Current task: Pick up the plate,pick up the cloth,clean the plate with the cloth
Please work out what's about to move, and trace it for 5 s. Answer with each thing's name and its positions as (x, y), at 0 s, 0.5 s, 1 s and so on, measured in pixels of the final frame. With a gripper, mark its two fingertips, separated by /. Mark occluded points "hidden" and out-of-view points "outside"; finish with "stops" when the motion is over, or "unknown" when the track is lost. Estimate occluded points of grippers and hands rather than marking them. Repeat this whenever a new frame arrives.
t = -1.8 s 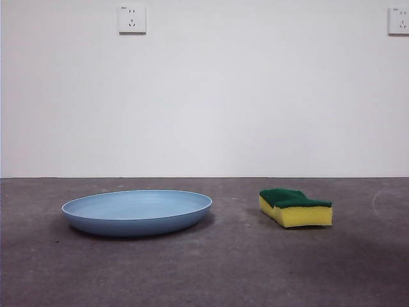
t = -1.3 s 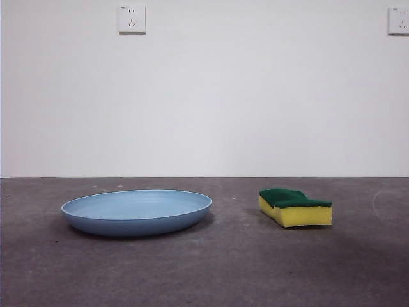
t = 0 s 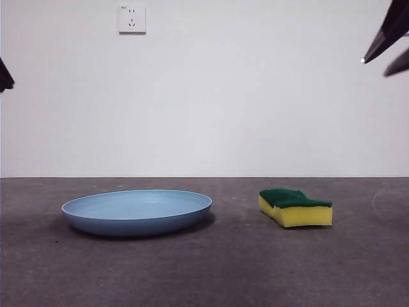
blue plate: (137, 212) (137, 212) (137, 212) (137, 212) (140, 214) (133, 155) (134, 127) (139, 125) (140, 128) (160, 120) (185, 110)
yellow and green sponge: (295, 209) (295, 209) (295, 209) (295, 209) (295, 209) (295, 209) (295, 209) (297, 209) (289, 179) (244, 110) (195, 88)
left gripper: (1, 91)/(12, 87) (14, 120)/(57, 100) (60, 179)/(102, 167) (63, 213)/(98, 209) (80, 210)/(92, 210) (78, 141)/(83, 142) (78, 109)/(83, 110) (83, 107)/(88, 108) (84, 108)/(89, 110) (102, 105)/(108, 106) (123, 100)/(129, 100)
right gripper: (364, 62)/(385, 75) (343, 54)/(403, 94) (342, 54)/(405, 95) (342, 54)/(405, 95) (343, 57)/(407, 97) (312, 86)/(371, 111) (275, 167)/(330, 172) (274, 203)/(314, 198) (280, 176)/(299, 171) (243, 104)/(251, 103) (194, 81)/(203, 81)

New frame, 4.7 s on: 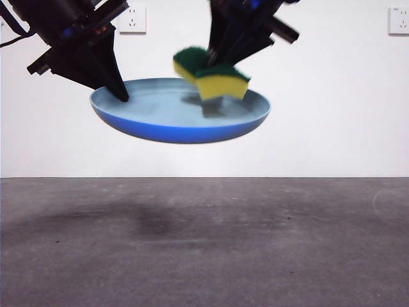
blue plate: (180, 110) (189, 109) (186, 115) (185, 112) (186, 113) (186, 116) (188, 110) (147, 170) (145, 205) (145, 213) (145, 213)
yellow and green sponge: (211, 74) (181, 100) (216, 108) (183, 92) (178, 108) (234, 107) (181, 104) (257, 99) (276, 59) (282, 102) (290, 205)
left gripper: (120, 100)/(126, 100) (125, 99)/(131, 99) (123, 103)/(128, 103) (121, 102)/(127, 102) (123, 101)/(128, 101) (123, 103)/(128, 103) (126, 100)/(131, 99) (95, 140)/(100, 141) (77, 195)/(102, 196) (67, 135)/(113, 132) (45, 59)/(94, 52)
right gripper: (209, 68)/(217, 68) (180, 93)/(190, 92) (214, 102)/(223, 102) (179, 86)/(186, 86) (177, 93)/(189, 94) (234, 101)/(242, 101) (180, 98)/(190, 97) (252, 93)/(260, 92) (273, 53)/(280, 51) (280, 96)/(288, 94) (284, 200)/(297, 198)

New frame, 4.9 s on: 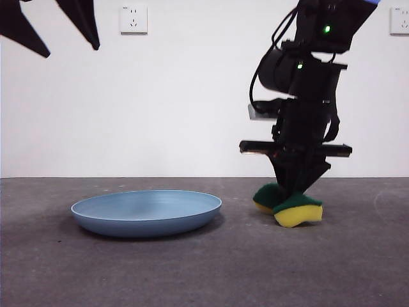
yellow and green sponge: (288, 205) (299, 206) stops
left gripper: (47, 56)/(96, 49) (27, 83)/(78, 77) (38, 82)/(65, 80) (37, 63)/(47, 62) (18, 66)/(21, 64) outside outside outside outside outside outside
right gripper: (287, 199)/(295, 198) (263, 206)/(312, 200) (271, 156)/(306, 155) (287, 103)/(300, 104) (319, 83)/(322, 86) (331, 83)/(334, 86) (332, 83)/(334, 86) (332, 83)/(334, 86) (332, 83)/(334, 86) outside outside

